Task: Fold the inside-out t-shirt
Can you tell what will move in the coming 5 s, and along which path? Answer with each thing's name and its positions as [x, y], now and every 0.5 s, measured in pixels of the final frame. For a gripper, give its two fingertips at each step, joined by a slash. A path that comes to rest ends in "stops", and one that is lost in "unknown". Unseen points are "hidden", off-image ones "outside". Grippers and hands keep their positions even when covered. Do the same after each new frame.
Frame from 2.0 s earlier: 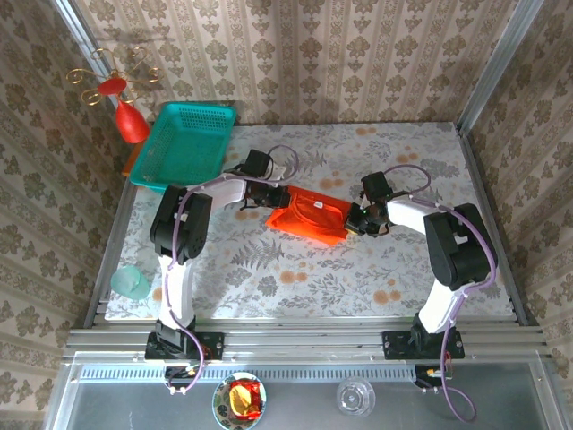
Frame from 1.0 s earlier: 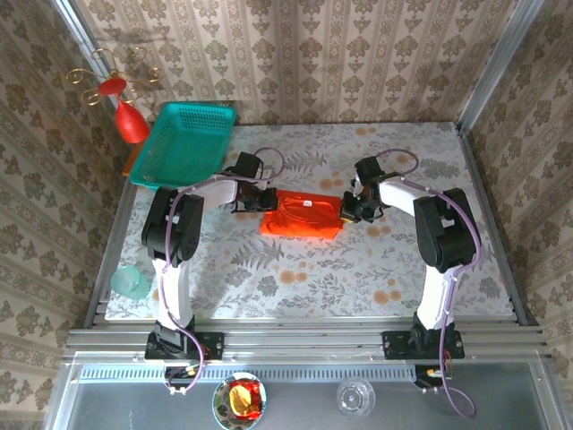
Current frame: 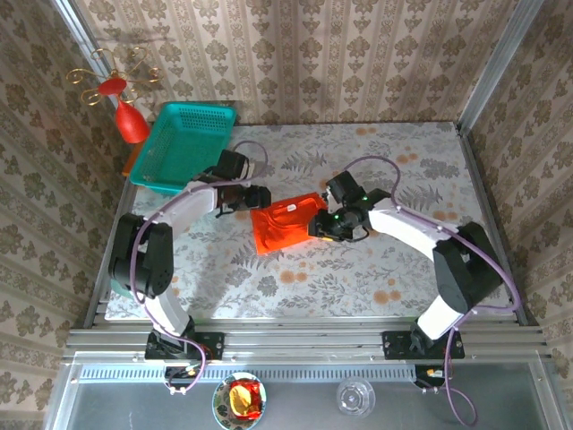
orange t-shirt: [289, 222] [290, 221] [309, 223] [321, 228] stops
robot's left gripper: [253, 203]/[267, 202] [259, 208]/[271, 207] [278, 238]/[289, 237] [287, 248]/[295, 246] [279, 228]/[281, 227] [287, 222]/[289, 221] [295, 225]/[295, 225] [295, 226]/[295, 226] [296, 225]/[296, 225] [295, 225]/[296, 225] [291, 226]/[293, 225]
robot's right gripper: [312, 234]/[321, 236] [311, 228]/[319, 230] [339, 215]/[347, 218] [325, 220]/[334, 222] [303, 214]/[314, 213] [305, 221]/[318, 219] [307, 222]/[316, 220] [314, 216]/[314, 216] [306, 219]/[306, 219] [303, 224]/[307, 224] [302, 217]/[312, 218]

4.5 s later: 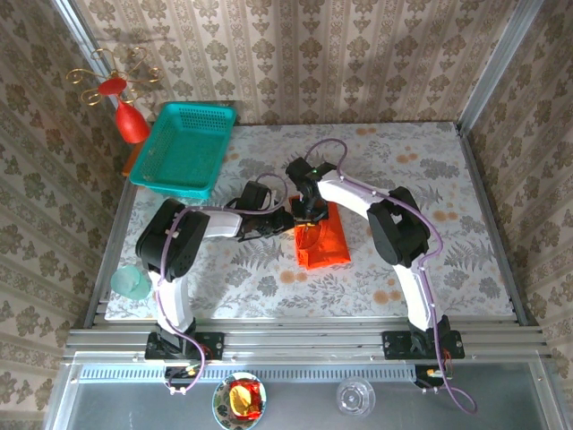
orange t-shirt: [319, 229] [320, 229] [321, 229] [321, 229] [321, 229] [320, 229] [319, 230] [317, 232] [318, 233] [320, 235] [320, 244]
robot's left gripper: [294, 226]/[295, 225] [292, 227]/[294, 227] [289, 244]/[292, 243] [297, 247]/[302, 245] [299, 247]/[304, 245] [302, 247]/[302, 247] [297, 258]/[298, 258] [295, 239]/[299, 238] [326, 249]/[331, 249] [292, 246]/[296, 246] [285, 219]/[291, 219]
robot's right gripper: [303, 224]/[307, 224] [303, 219]/[313, 219] [309, 257]/[314, 256] [319, 243]/[319, 243] [319, 241]/[320, 241] [321, 237]/[322, 237] [309, 249]/[309, 249] [311, 225]/[322, 228] [309, 205]/[317, 208] [333, 223]/[341, 227] [339, 238]/[349, 242]

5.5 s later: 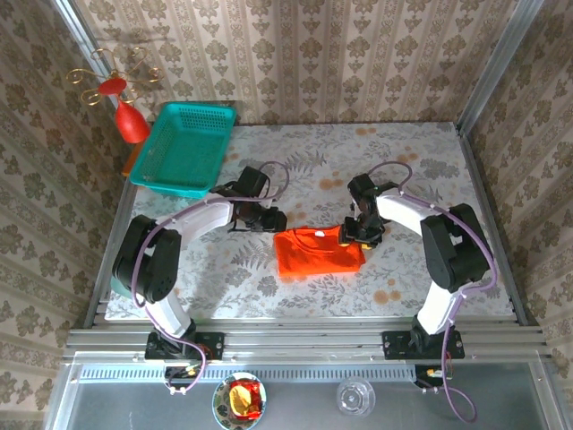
orange t-shirt: [319, 252] [343, 220] [368, 189] [412, 162] [425, 155] stops
robot's left gripper: [278, 227]/[284, 227] [270, 226]/[276, 226] [241, 231]/[248, 229] [220, 229]/[227, 227] [195, 235]/[206, 231] [178, 240]/[208, 229] [162, 230]/[194, 222] [168, 219]/[199, 216] [175, 210]/[205, 210] [177, 201]/[207, 202] [177, 201]/[208, 202]
robot's right gripper: [345, 244]/[360, 247] [355, 236]/[356, 236] [397, 183]/[398, 183] [445, 152]/[445, 152] [454, 143]/[467, 144] [428, 146]/[460, 149] [404, 200]/[435, 205] [397, 209]/[427, 214] [396, 199]/[427, 203] [385, 201]/[415, 203] [384, 200]/[415, 201]

